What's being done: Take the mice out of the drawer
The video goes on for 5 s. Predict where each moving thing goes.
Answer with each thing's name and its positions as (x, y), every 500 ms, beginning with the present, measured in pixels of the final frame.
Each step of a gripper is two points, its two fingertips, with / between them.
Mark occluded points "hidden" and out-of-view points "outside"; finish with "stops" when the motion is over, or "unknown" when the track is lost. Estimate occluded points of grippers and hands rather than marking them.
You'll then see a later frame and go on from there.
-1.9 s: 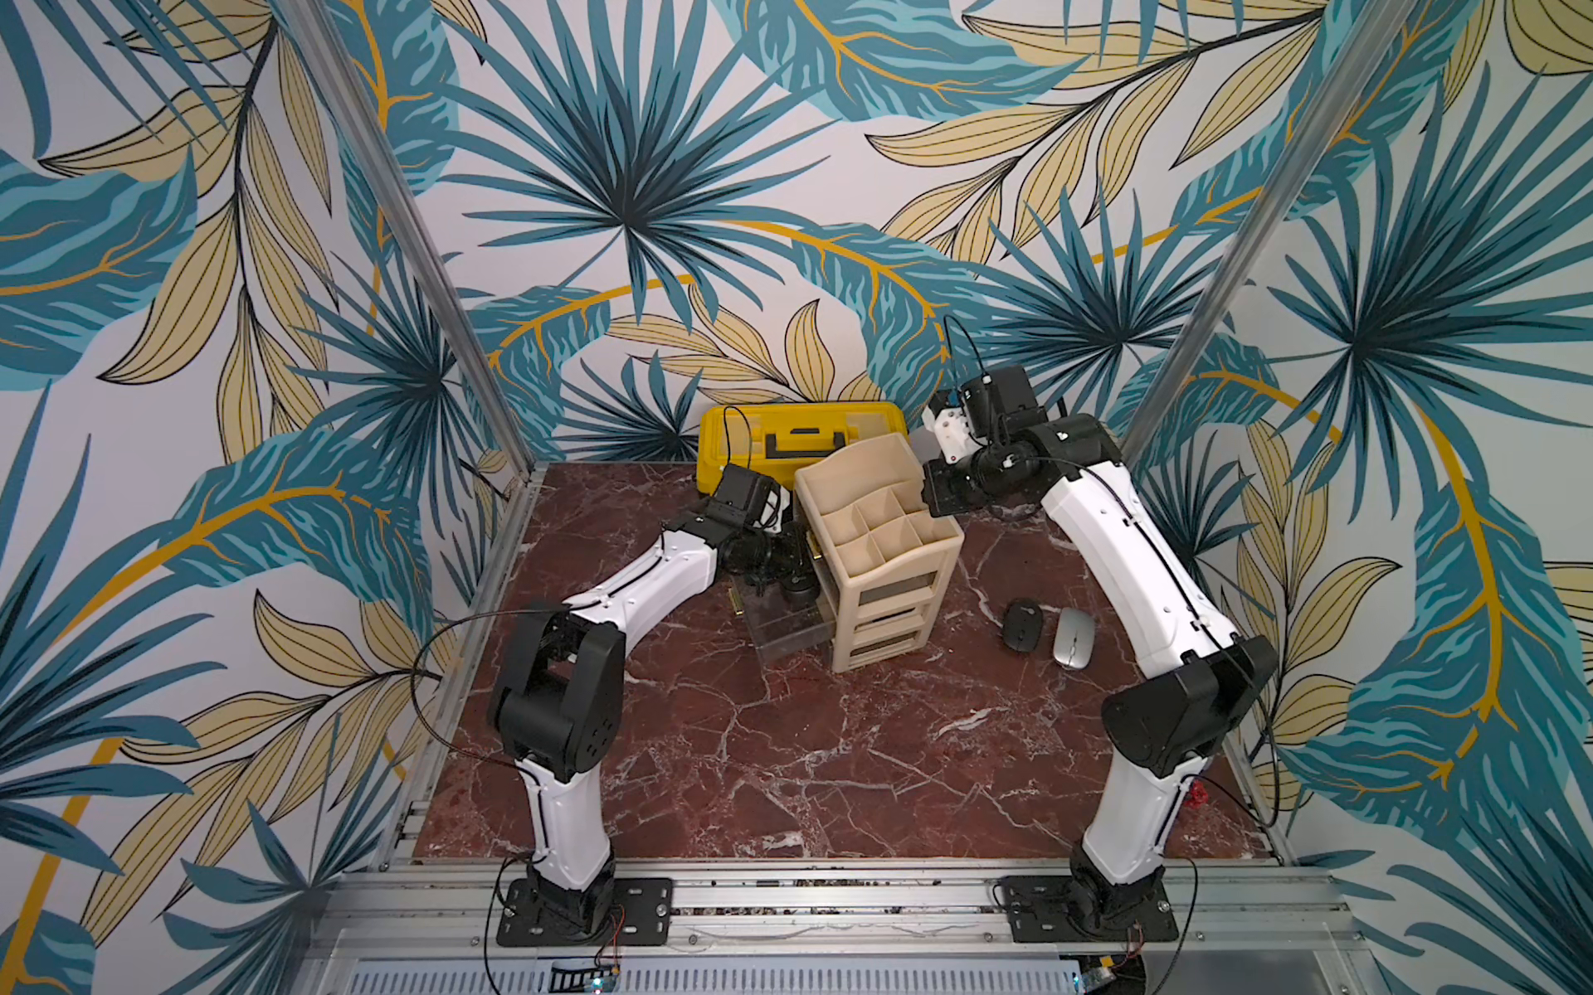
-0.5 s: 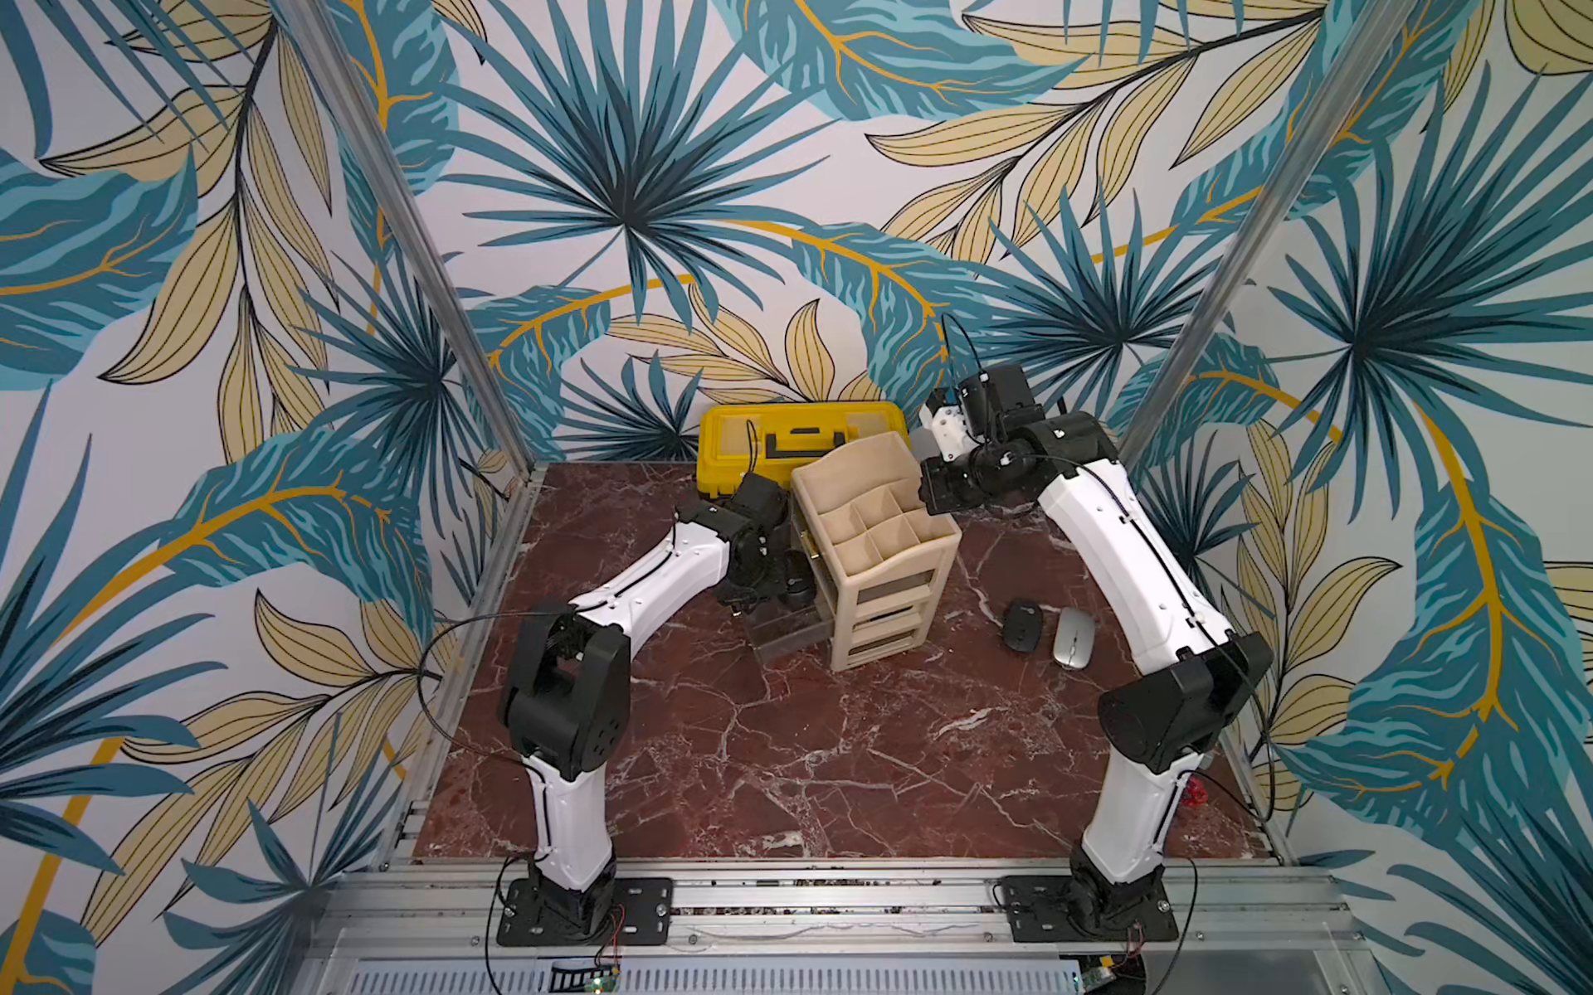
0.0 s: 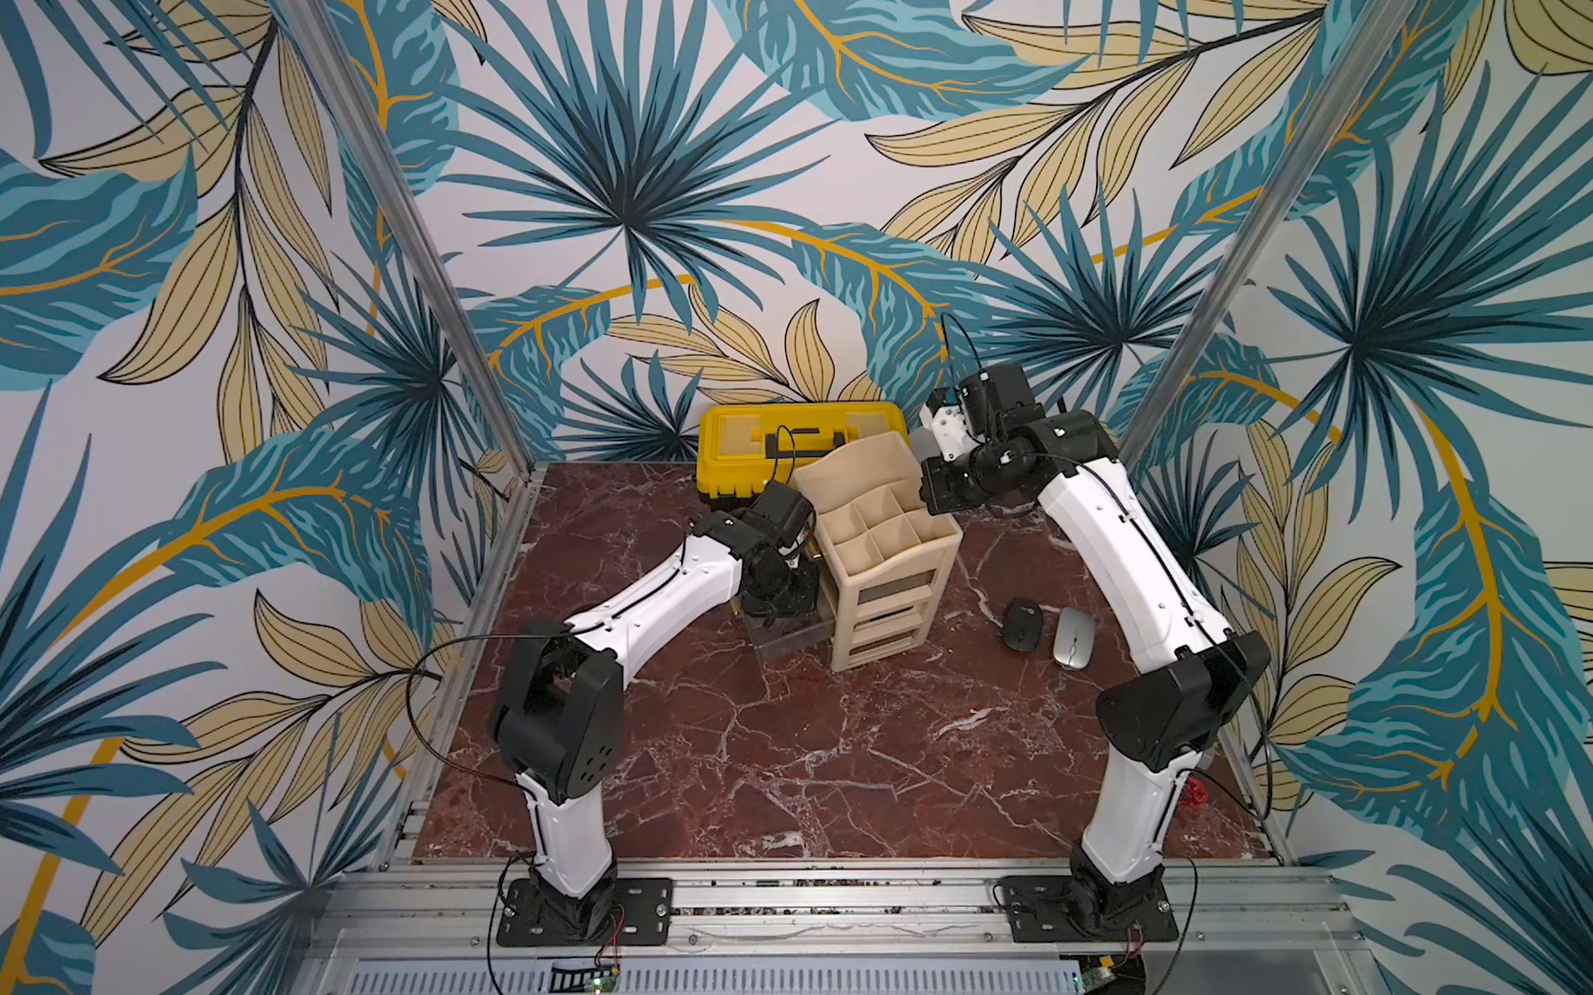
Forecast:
left gripper: (777, 614)/(806, 599) (777, 615)/(806, 601) (775, 597)/(801, 583) (763, 577)/(790, 564) stops

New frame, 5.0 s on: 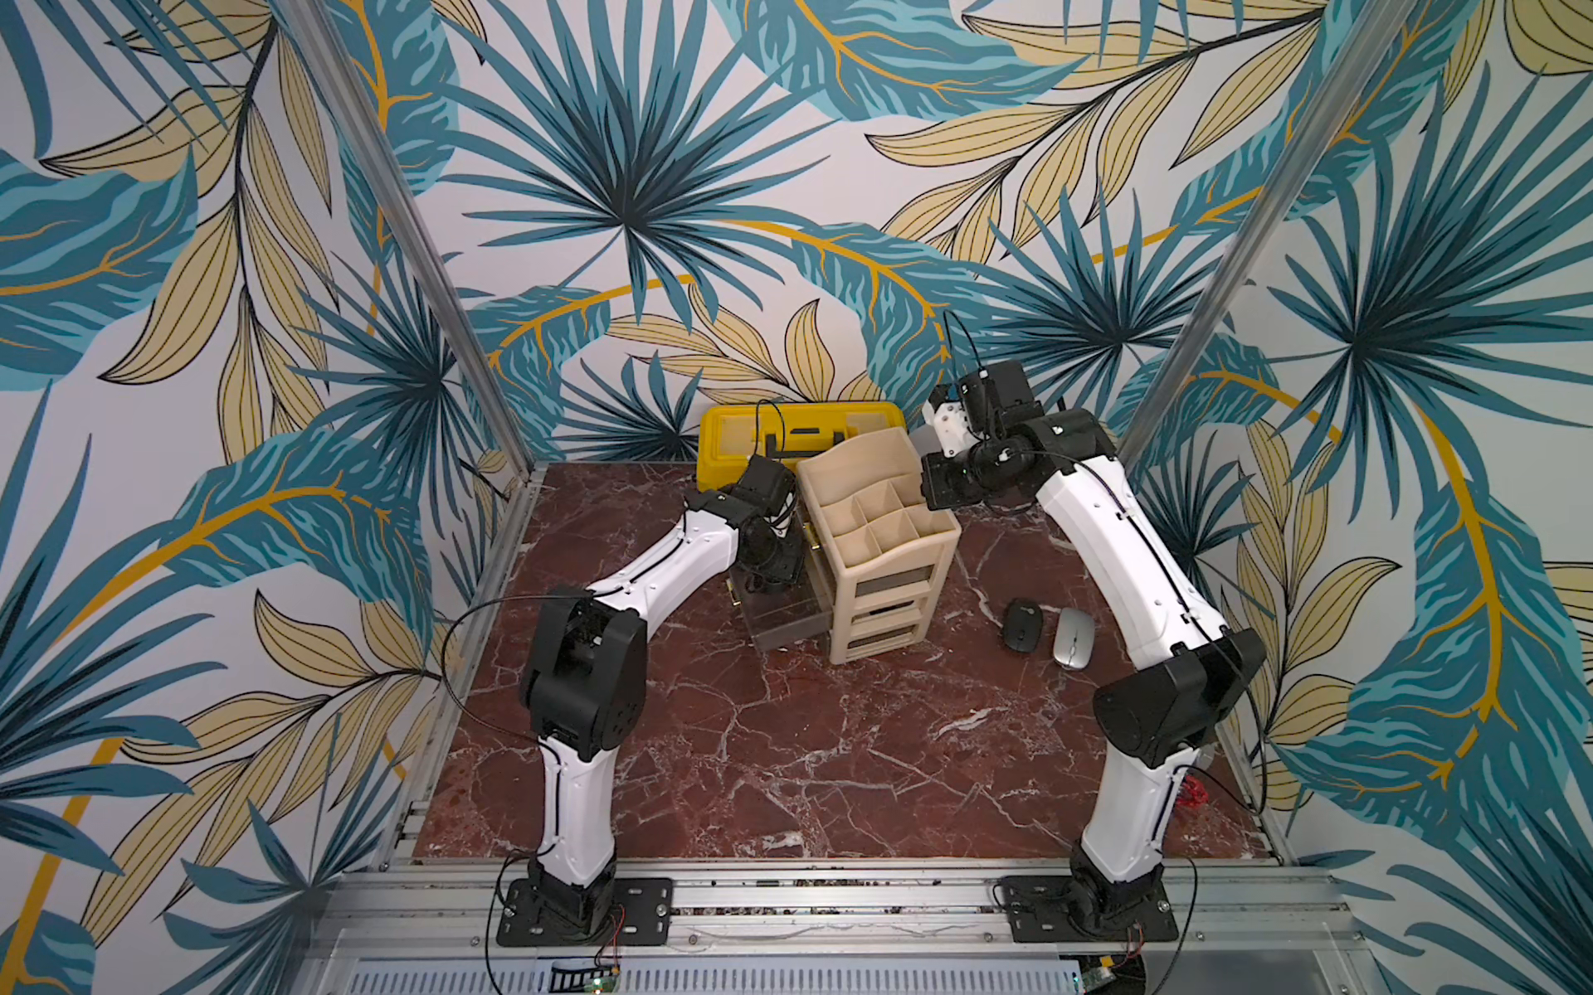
translucent drawer: (784, 592) (778, 594) (773, 597) (772, 597) (772, 597) (772, 597) (772, 597) (777, 596) (801, 590) (828, 581) (843, 576)
black mouse: (774, 565) hidden hidden hidden hidden (640, 619) (637, 624) (637, 624) hidden (637, 634) hidden
left gripper: (759, 582)/(789, 572) (726, 569)/(757, 561) (694, 555)/(726, 550) (667, 575)/(701, 570) (642, 603)/(678, 598) (626, 615)/(665, 609) (636, 607)/(672, 597) (693, 607)/(699, 585) (749, 607)/(749, 590) (778, 593)/(776, 577) (789, 586)/(787, 571)

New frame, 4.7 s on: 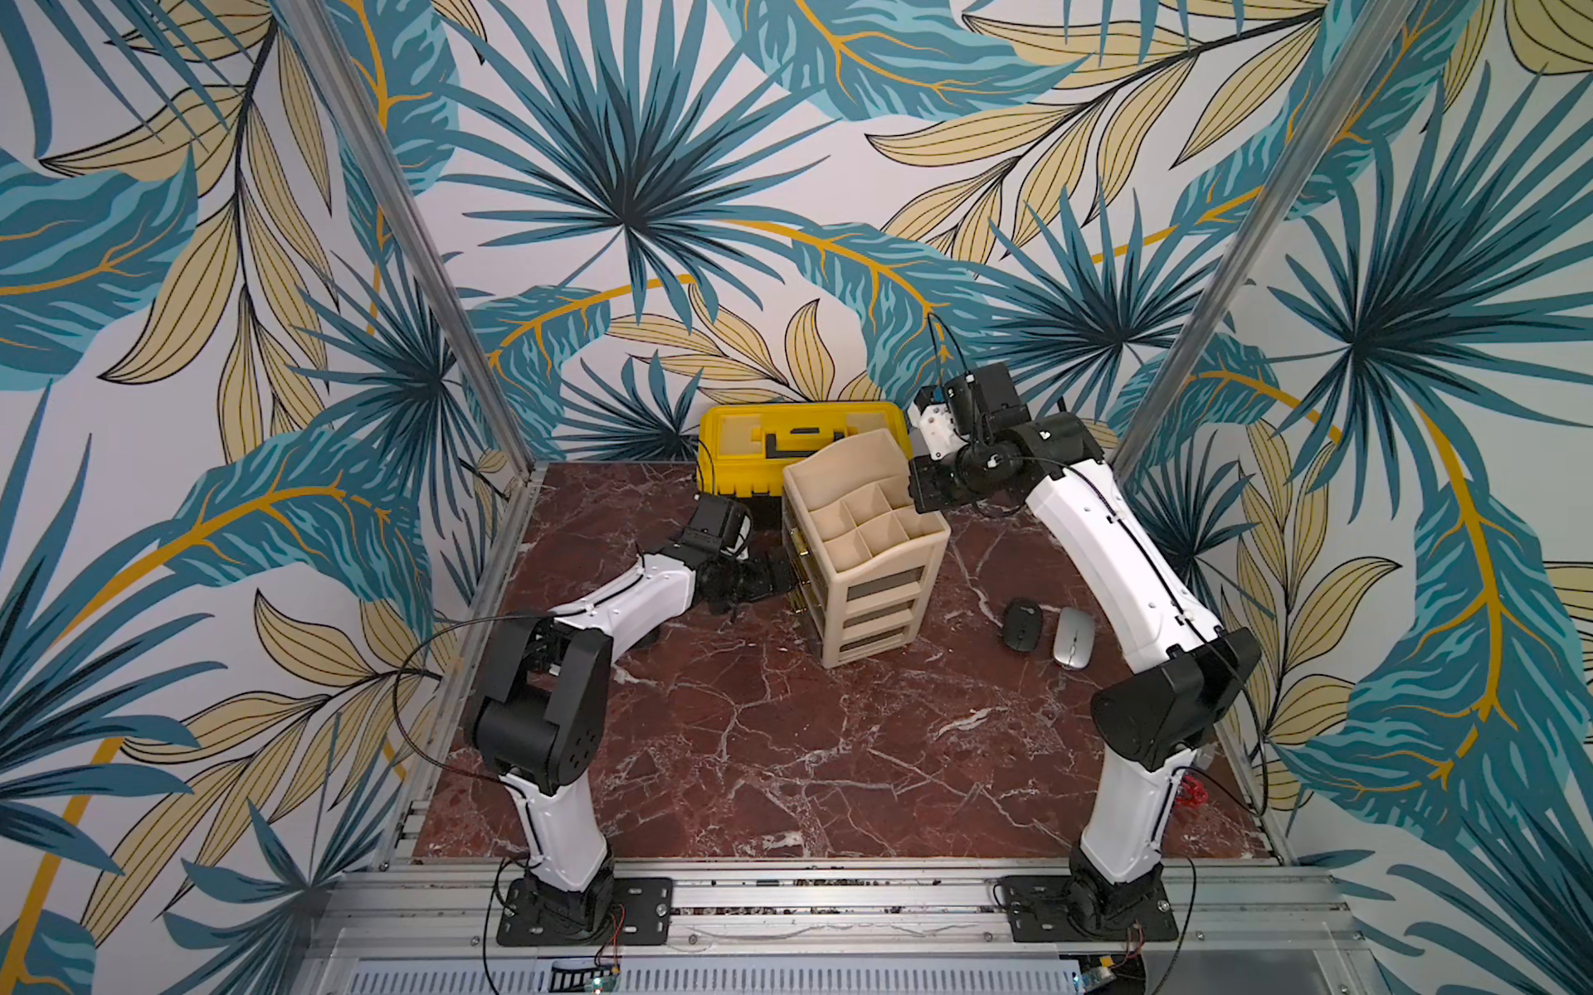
left gripper: (789, 587)/(787, 572) (789, 585)/(787, 570) (762, 607)/(757, 595) (784, 607)/(779, 595) (789, 607)/(784, 595) (793, 605)/(788, 592) (798, 602)/(793, 590) (799, 602)/(794, 590) (792, 611)/(787, 598) (782, 618)/(777, 606) (773, 618)/(768, 608)

